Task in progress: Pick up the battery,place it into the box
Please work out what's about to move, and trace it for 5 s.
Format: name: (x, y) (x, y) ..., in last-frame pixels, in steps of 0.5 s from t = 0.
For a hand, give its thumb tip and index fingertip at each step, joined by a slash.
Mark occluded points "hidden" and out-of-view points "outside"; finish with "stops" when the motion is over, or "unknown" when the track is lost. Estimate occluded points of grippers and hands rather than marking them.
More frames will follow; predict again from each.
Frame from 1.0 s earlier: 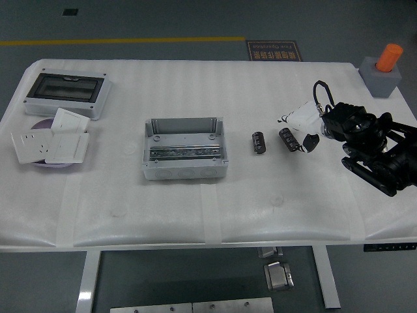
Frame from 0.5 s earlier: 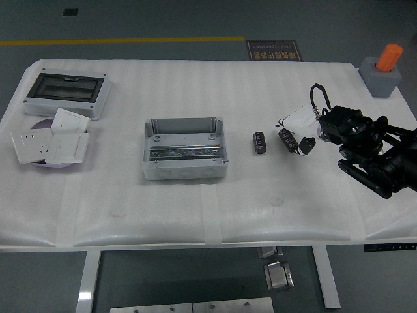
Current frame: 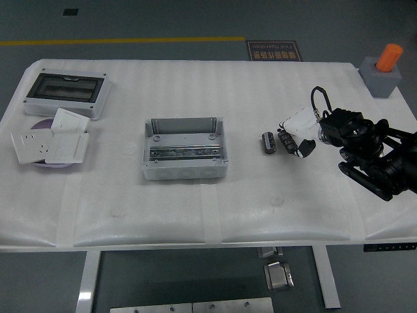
dark cylindrical battery: (287, 142) (288, 140) (286, 109) (202, 90) (187, 130) (192, 158) stops
white five-fingered robot hand: (294, 153)/(279, 130) (295, 151)/(281, 128) (291, 121)/(284, 94) (207, 106)/(201, 70) (192, 134)/(188, 93) (212, 148)/(214, 101) (251, 157)/(252, 114) (268, 159)/(269, 119) (265, 156)/(266, 122) (264, 156)/(265, 129) (263, 154)/(266, 129)

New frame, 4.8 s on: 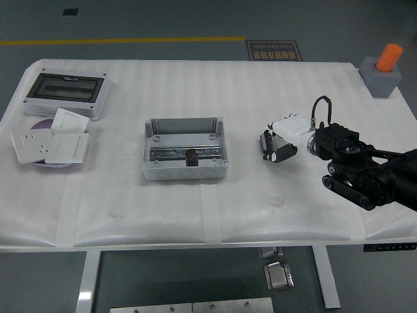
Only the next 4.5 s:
dark cylindrical battery: (192, 158) (192, 158) (192, 158) (192, 158) (185, 160) (175, 162) stops
dark cylindrical battery: (267, 143) (266, 137) (245, 126) (209, 128) (207, 142) (216, 139) stops
white five-fingered robot hand: (264, 157)/(266, 132) (263, 149)/(266, 124) (241, 139)/(246, 113) (203, 133)/(209, 99) (200, 123)/(209, 74) (239, 89)/(260, 35) (284, 82)/(313, 39) (288, 96)/(315, 67) (295, 91)/(319, 64) (304, 83)/(327, 58)

